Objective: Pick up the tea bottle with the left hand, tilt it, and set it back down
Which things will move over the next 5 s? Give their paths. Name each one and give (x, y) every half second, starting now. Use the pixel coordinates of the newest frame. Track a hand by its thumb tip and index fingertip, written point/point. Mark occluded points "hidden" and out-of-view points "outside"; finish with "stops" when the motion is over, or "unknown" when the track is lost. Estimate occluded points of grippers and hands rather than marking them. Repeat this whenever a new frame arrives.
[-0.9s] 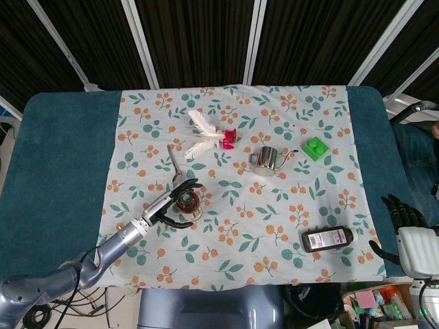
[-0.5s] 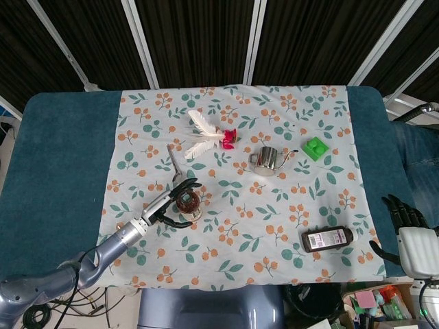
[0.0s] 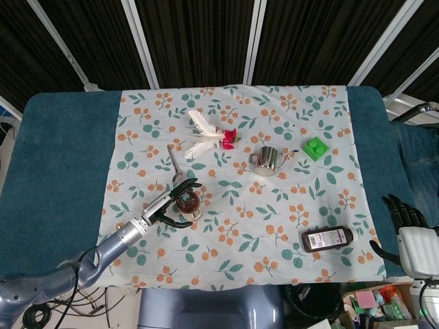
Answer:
brown tea bottle: (189, 206) (189, 206) (189, 206) (190, 204) (190, 193) (187, 180) (197, 190) (196, 191) (192, 189) (183, 183) (193, 195)
left robot hand: (193, 223)/(202, 185) (194, 220)/(205, 187) (195, 214)/(206, 194) (195, 213)/(205, 198) (197, 205)/(207, 187) (193, 193)/(206, 172) (199, 199)/(213, 173) (196, 195)/(211, 169) (195, 198)/(208, 168) (190, 196)/(204, 171) (200, 208)/(214, 176)

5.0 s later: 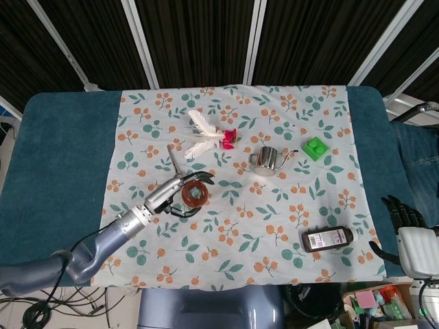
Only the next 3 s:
brown tea bottle: (193, 195) (190, 201) (186, 209) stops
left robot hand: (200, 208)/(214, 176) (193, 209)/(206, 179) (192, 217)/(202, 188) (190, 214)/(198, 184) (185, 222)/(192, 183) (155, 220)/(155, 175) (95, 220)/(82, 172)

